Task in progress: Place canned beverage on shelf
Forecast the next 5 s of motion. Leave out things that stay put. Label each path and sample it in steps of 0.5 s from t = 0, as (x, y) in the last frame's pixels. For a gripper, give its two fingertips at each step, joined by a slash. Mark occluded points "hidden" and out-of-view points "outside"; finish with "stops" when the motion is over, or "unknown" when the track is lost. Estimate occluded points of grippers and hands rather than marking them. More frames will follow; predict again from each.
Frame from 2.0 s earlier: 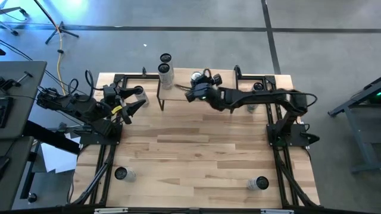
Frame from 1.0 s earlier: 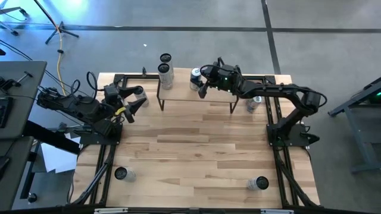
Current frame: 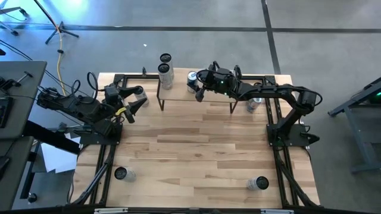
robot's right gripper: (188, 83)/(192, 75) (187, 85)/(192, 76) (188, 84)/(193, 75) (187, 85)/(195, 72) (189, 82)/(196, 70) (191, 87)/(199, 75) (203, 89)/(211, 78) (208, 98)/(217, 90) (201, 102)/(208, 92) (203, 94)/(209, 87) (196, 89)/(196, 89)

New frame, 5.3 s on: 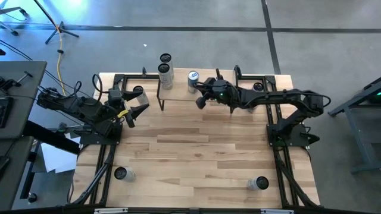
blue and silver beverage can: (193, 82) (191, 80) (190, 79) (190, 78) (188, 76) (186, 73) (186, 72) (185, 71) (183, 70) stops
robot's right gripper: (197, 86)/(197, 86) (195, 85)/(195, 85) (194, 82)/(194, 82) (193, 81)/(193, 81) (191, 79)/(191, 79) (183, 78)/(183, 78) (192, 78)/(192, 78) (191, 76)/(191, 76) (187, 74)/(187, 74) (183, 73)/(183, 73) (190, 71)/(190, 71)

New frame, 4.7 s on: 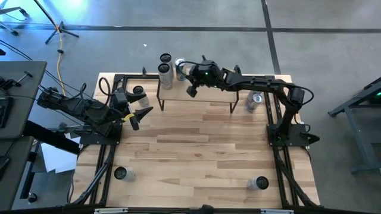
robot's left gripper: (147, 95)/(152, 106) (147, 95)/(152, 106) (147, 95)/(152, 106) (147, 95)/(152, 106) (147, 95)/(152, 106) (146, 95)/(152, 106) (147, 95)/(152, 106) (146, 94)/(152, 105) (152, 101)/(155, 113) (166, 102)/(167, 113) (166, 99)/(167, 111)
robot's right gripper: (186, 78)/(186, 78) (190, 70)/(190, 70) (186, 69)/(186, 69) (184, 69)/(184, 69) (182, 69)/(182, 69) (189, 70)/(189, 70) (213, 81)/(213, 81) (215, 97)/(215, 97) (213, 102)/(213, 102) (213, 109)/(213, 109) (214, 102)/(214, 102)

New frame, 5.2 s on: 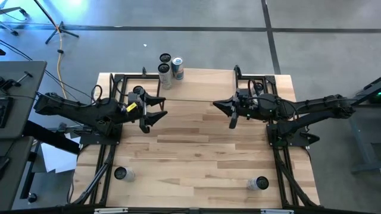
robot's right gripper: (214, 103)/(214, 103) (214, 103)/(214, 103) (216, 106)/(222, 96) (220, 107)/(227, 97) (246, 100)/(259, 99) (250, 99)/(263, 98) (252, 100)/(264, 99) (250, 97)/(262, 97) (251, 98)/(262, 98) stops

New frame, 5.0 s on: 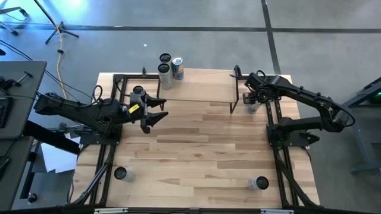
blue and silver beverage can: (255, 105) (246, 108) (226, 109) (206, 108) (204, 111) (204, 111) (204, 112) (202, 97) (206, 84) stops
robot's left gripper: (167, 101)/(168, 112) (159, 97)/(159, 108) (159, 97)/(159, 107) (162, 100)/(161, 110) (165, 102)/(164, 113) stops
robot's right gripper: (252, 101)/(261, 100) (248, 105)/(255, 102) (231, 102)/(235, 97) (216, 110)/(216, 103) (215, 110)/(215, 103) (215, 110)/(215, 104) (215, 111)/(215, 104) (209, 96)/(213, 88) (201, 81)/(208, 75) stops

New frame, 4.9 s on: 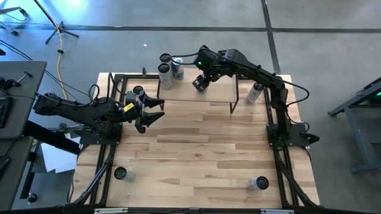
robot's right gripper: (201, 81)/(208, 76) (201, 82)/(208, 75) (201, 82)/(209, 75) (199, 83)/(209, 73) (197, 83)/(206, 71) (203, 77)/(213, 64) (220, 93)/(227, 79) (222, 100)/(229, 88) (220, 102)/(225, 88) (210, 91)/(213, 79) (205, 93)/(205, 80)

